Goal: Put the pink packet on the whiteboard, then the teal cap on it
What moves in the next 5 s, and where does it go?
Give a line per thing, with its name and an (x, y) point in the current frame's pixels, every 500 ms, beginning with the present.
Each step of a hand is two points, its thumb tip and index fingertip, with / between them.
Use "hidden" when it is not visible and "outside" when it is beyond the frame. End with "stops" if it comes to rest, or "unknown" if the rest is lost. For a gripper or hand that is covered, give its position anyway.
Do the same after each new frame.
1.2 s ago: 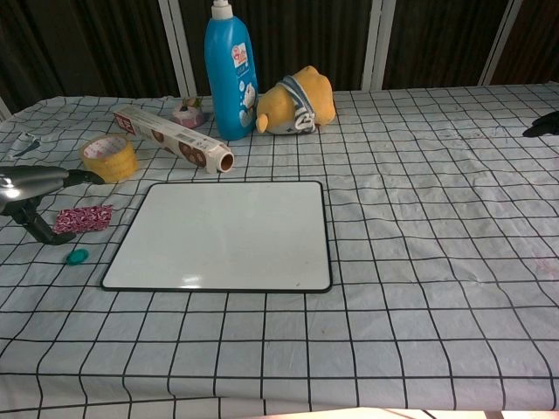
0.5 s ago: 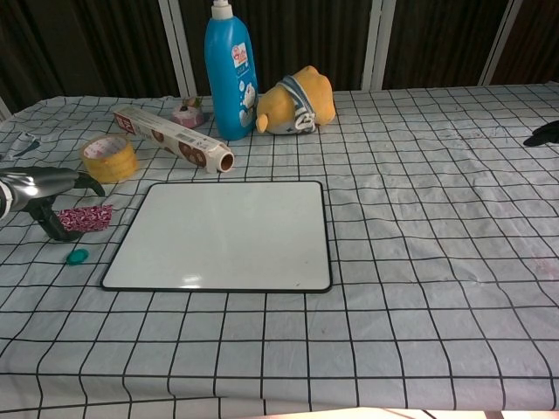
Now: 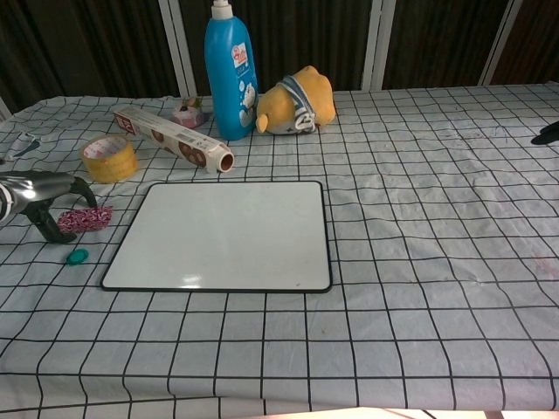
pink patterned packet: (85, 220) (87, 216) (106, 215) (156, 222) (191, 235) stops
teal round cap: (77, 257) (77, 257) (77, 257) (77, 257) (77, 257) (77, 257) (77, 257) (77, 257) (76, 259) (92, 246) (147, 229)
left robot hand: (76, 236)/(94, 209) (76, 229)/(89, 208) (94, 224)/(105, 207) (144, 233)/(157, 212) (167, 244)/(189, 205) (126, 247)/(152, 202) (65, 260)/(84, 234) (64, 268)/(79, 248) (67, 269)/(78, 253) (85, 255)/(94, 240) (140, 239)/(148, 222)
right robot hand: (557, 177)/(531, 142) (557, 178)/(535, 143) (557, 179)/(534, 144) (557, 178)/(541, 143) (557, 177)/(550, 142) (557, 185)/(538, 150) (557, 195)/(525, 160) (557, 199)/(524, 164) (557, 197)/(527, 162) (557, 192)/(532, 157) (557, 185)/(544, 150)

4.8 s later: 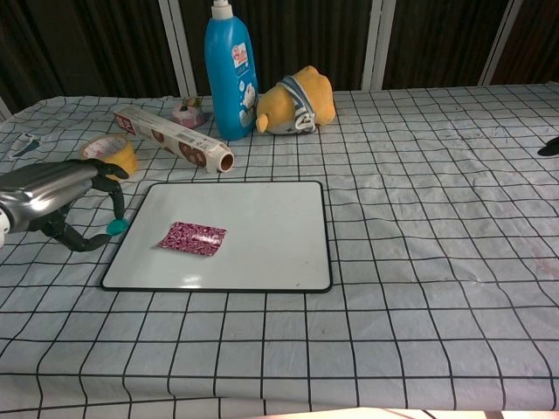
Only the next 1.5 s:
teal round cap: (117, 227) (191, 233) (194, 239) (194, 239)
left robot hand: (110, 237)/(119, 219) (185, 242)/(192, 227) (187, 243)/(200, 189) (65, 226)/(98, 144)
right robot hand: (557, 188)/(537, 153) (557, 182)/(554, 147) outside outside

